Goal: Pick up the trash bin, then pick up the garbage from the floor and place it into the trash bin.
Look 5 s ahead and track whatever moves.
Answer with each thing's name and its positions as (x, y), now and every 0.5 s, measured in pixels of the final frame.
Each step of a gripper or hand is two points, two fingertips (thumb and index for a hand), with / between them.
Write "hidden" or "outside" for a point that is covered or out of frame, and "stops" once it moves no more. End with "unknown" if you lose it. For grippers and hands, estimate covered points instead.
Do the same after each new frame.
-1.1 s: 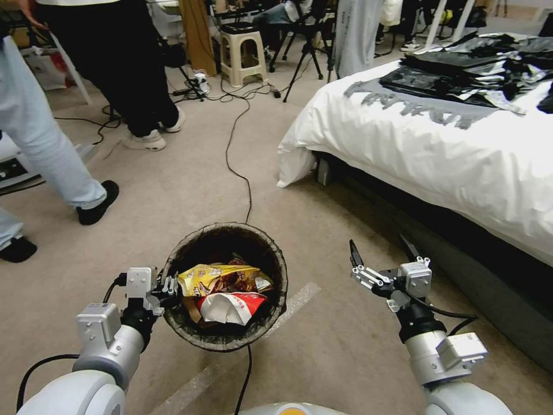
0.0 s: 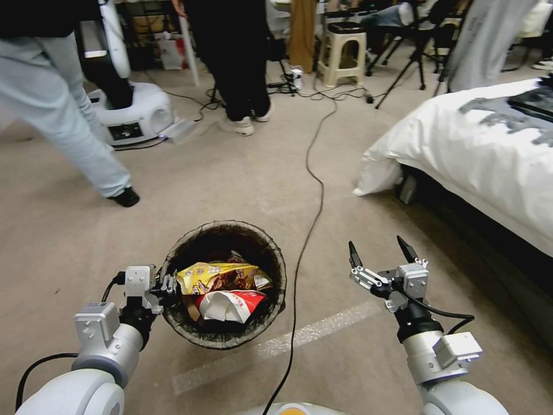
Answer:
round black-lined trash bin with wrappers: (225, 285) (225, 285) (225, 284) (227, 293) (231, 309) (234, 323) (232, 329) stops
bystander's hand: (184, 13)/(185, 18) (242, 12)/(243, 17) (299, 12)/(301, 16) (322, 11)/(324, 16) (322, 11)/(324, 16) (322, 11)/(324, 16) (322, 11)/(324, 16) (324, 10)/(325, 15) (323, 10)/(324, 15) (322, 10)/(324, 16) (335, 8)/(337, 12)
robot's left gripper: (173, 261)/(174, 261) (173, 259)/(174, 259) (173, 259)/(174, 259) (180, 261)/(181, 261) (188, 280)/(189, 281) (192, 299)/(193, 299) (192, 308)/(192, 308) (190, 309)/(200, 309) (181, 301)/(210, 301) (169, 294)/(208, 294) (145, 259)/(189, 258)

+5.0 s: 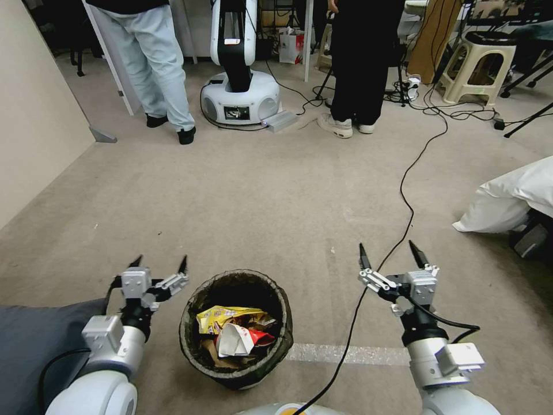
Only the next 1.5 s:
bystander's hand: (335, 8)/(337, 12) (348, 8)/(350, 12) (336, 8)/(338, 12) (308, 8)/(311, 12)
robot's left gripper: (145, 259)/(189, 258) (100, 243)/(157, 240) (107, 253)/(164, 252) (119, 269)/(174, 270)
robot's right gripper: (407, 243)/(359, 246) (448, 262)/(394, 262) (452, 272)/(397, 270) (452, 275)/(396, 274)

